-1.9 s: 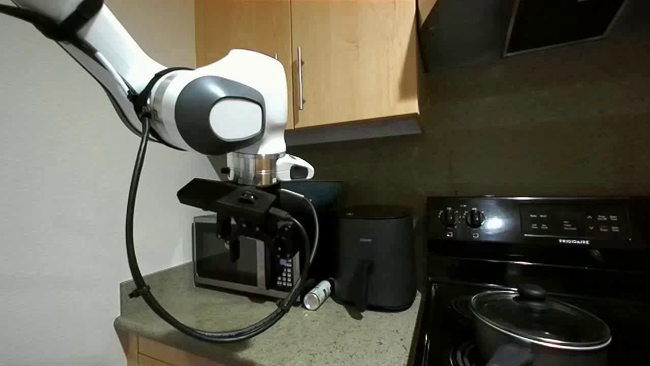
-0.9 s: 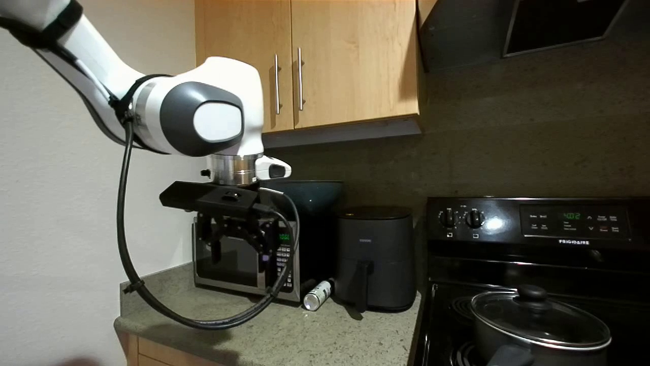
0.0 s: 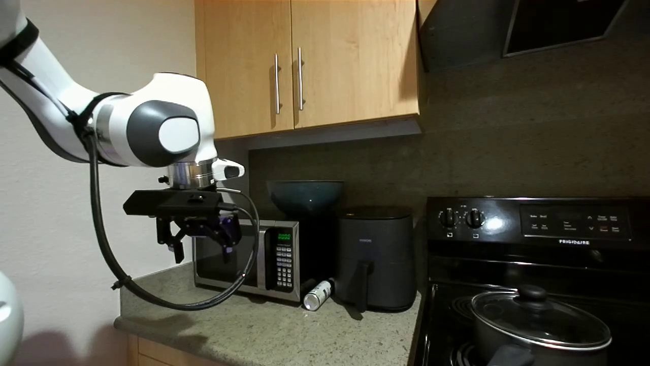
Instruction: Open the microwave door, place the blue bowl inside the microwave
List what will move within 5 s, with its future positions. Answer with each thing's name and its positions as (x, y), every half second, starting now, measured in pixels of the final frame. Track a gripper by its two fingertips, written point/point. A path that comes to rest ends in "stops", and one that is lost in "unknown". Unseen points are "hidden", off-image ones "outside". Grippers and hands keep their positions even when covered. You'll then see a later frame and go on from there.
gripper: (226, 262)/(183, 261) (231, 248)/(194, 249) (232, 249)/(196, 251) (236, 255)/(203, 256) (242, 249)/(211, 249) (261, 226)/(233, 224) (261, 235)/(233, 233) (267, 248)/(241, 246) (269, 249)/(243, 247) (271, 256)/(252, 255) (267, 256)/(258, 256)

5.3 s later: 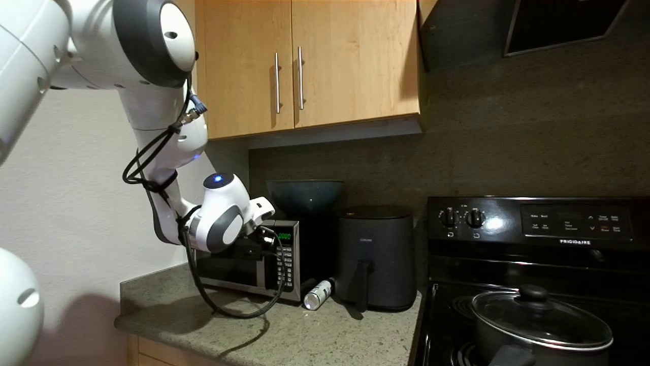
microwave door: (232, 255) (218, 261) (216, 262) (219, 261) stops
gripper: (266, 256)/(257, 256) (230, 268)/(220, 266) (227, 269)/(210, 266) (234, 258)/(205, 253) (251, 232)/(224, 225) (279, 225)/(253, 220) (262, 224)/(237, 218) (263, 227)/(238, 221) (265, 203)/(241, 196) (263, 177)/(239, 171) (269, 192)/(245, 185)

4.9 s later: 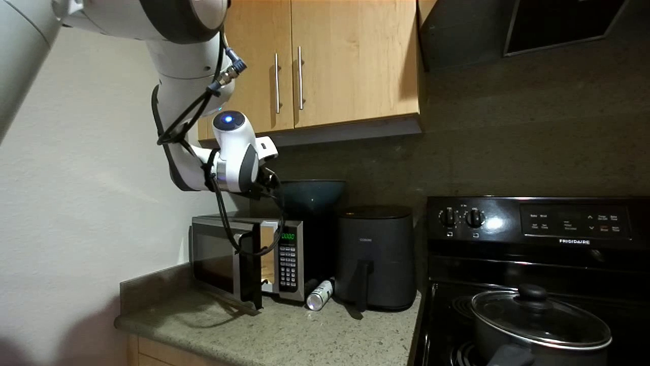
gripper: (268, 189)/(244, 182) (271, 202)/(248, 195) (271, 213)/(249, 206) (269, 219)/(247, 214) (264, 217)/(241, 214) (265, 224)/(243, 221) (278, 253)/(257, 248) (278, 249)/(257, 243) (279, 249)/(258, 241) (277, 249)/(257, 239) (271, 251)/(257, 244)

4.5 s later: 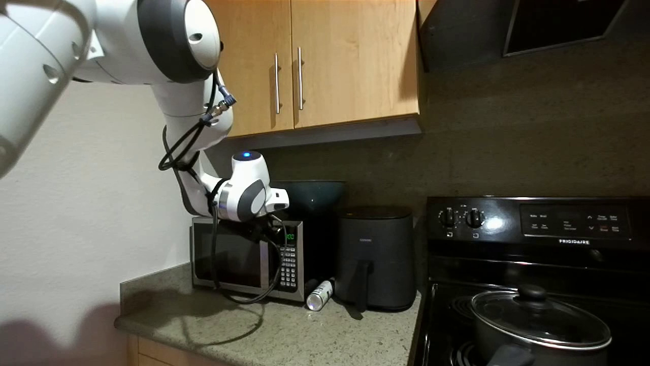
gripper: (277, 249)/(257, 239) (271, 250)/(257, 243) (240, 213)/(237, 212) (236, 203)/(229, 201) (242, 239)/(223, 234) (247, 241)/(225, 234) (251, 245)/(230, 236) (261, 242)/(240, 233) (267, 240)/(246, 231) (268, 254)/(247, 245) (269, 264)/(247, 256)

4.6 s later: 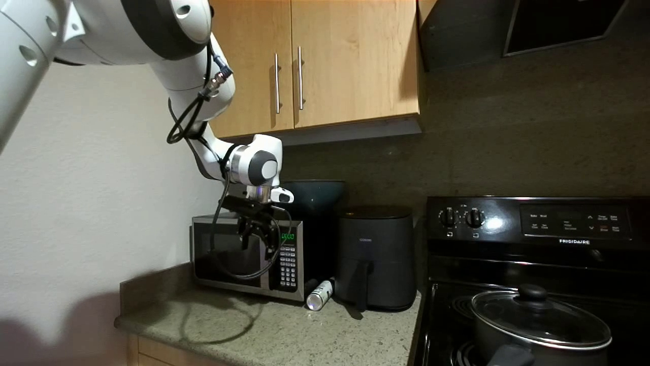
microwave door: (234, 256) (234, 256) (234, 256) (234, 256) (234, 256) (234, 256) (234, 256) (234, 256) (233, 256) (224, 259) (214, 263)
gripper: (268, 259)/(246, 250) (270, 262)/(249, 253) (267, 253)/(247, 242) (264, 253)/(251, 246) (264, 253)/(257, 249) (272, 253)/(255, 244) (277, 254)/(258, 243) (271, 254)/(260, 248) (270, 253)/(261, 248) (228, 257)/(219, 253) (216, 258)/(201, 252)

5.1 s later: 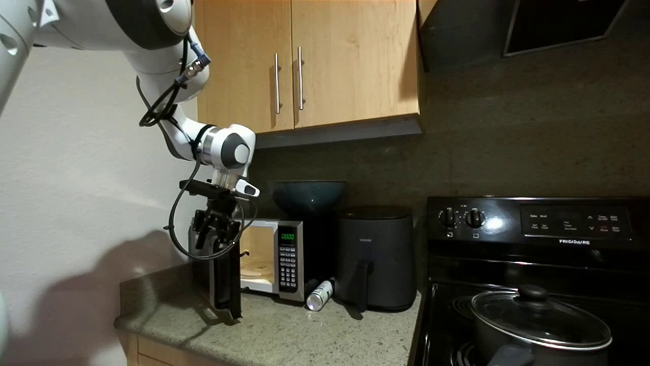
microwave door: (212, 263) (212, 264) (211, 264) (210, 264) (210, 264) (210, 264) (210, 264) (210, 264) (210, 264) (204, 266) (193, 269)
gripper: (217, 256)/(201, 250) (216, 230)/(197, 221) (226, 161)/(212, 151) (280, 160)/(270, 151) (285, 163)/(275, 154) (283, 169)/(274, 161) (262, 188)/(253, 179) (248, 221)/(240, 212) (246, 229)/(239, 220) (232, 239)/(224, 231) (220, 243)/(209, 236)

